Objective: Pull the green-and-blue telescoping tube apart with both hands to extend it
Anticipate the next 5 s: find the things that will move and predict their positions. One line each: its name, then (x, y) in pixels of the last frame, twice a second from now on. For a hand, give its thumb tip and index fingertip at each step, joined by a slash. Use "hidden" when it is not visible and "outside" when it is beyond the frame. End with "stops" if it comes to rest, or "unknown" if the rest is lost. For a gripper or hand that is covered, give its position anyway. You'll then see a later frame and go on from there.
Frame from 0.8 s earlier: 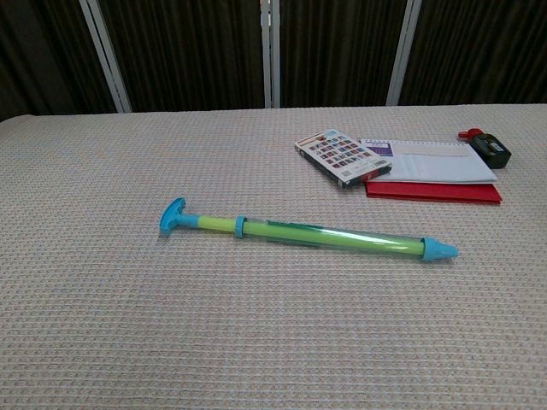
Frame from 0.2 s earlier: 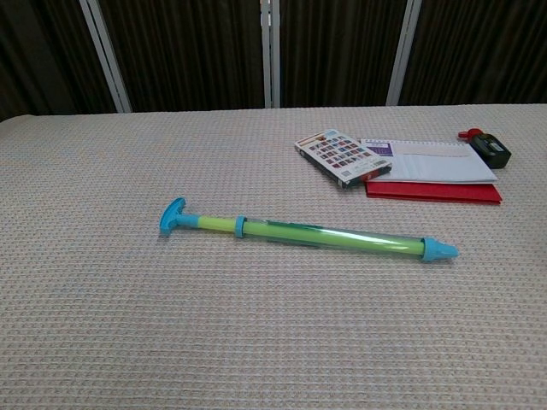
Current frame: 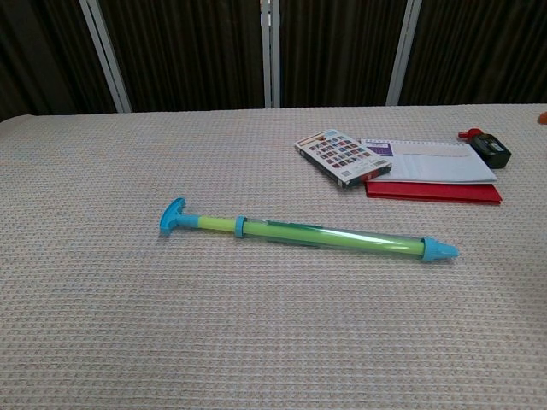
green-and-blue telescoping tube: (309, 235) (309, 235) (309, 235) (307, 236) (306, 237) (304, 240) (297, 243) (295, 243) (295, 243) (293, 234) (294, 214)
left robot hand: outside outside outside outside outside (83, 216)/(108, 176) (161, 232)/(180, 204) (177, 246)/(193, 224) (177, 251)/(188, 234) (171, 244)/(180, 229) (146, 230)/(152, 216)
right robot hand: (545, 175)/(538, 121) (448, 257)/(409, 204) (421, 261)/(397, 224) (402, 262)/(390, 236) (398, 258)/(390, 236) (397, 257)/(388, 236) (393, 258)/(383, 237) (390, 257)/(380, 237) (389, 256)/(381, 235) (395, 246)/(388, 226) (428, 220)/(420, 199)

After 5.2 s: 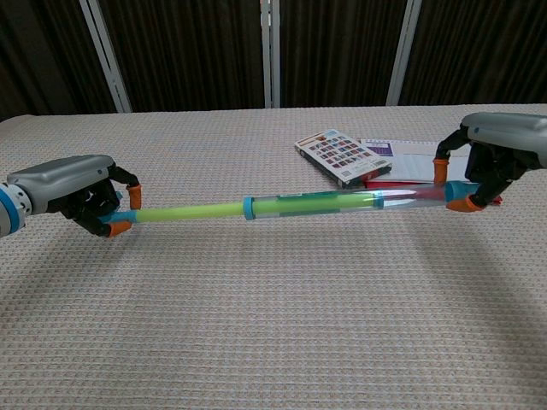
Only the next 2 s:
green-and-blue telescoping tube: (295, 204) (303, 192) (308, 184) (258, 220) (250, 222)
left robot hand: (132, 224)/(136, 210) (105, 222)/(108, 209) (84, 220)/(86, 207) (67, 243)/(93, 195) (33, 205)/(55, 116)
right robot hand: (447, 206)/(439, 185) (485, 184)/(476, 167) (513, 173)/(505, 154) (526, 185)/(496, 129) (543, 148)/(526, 91)

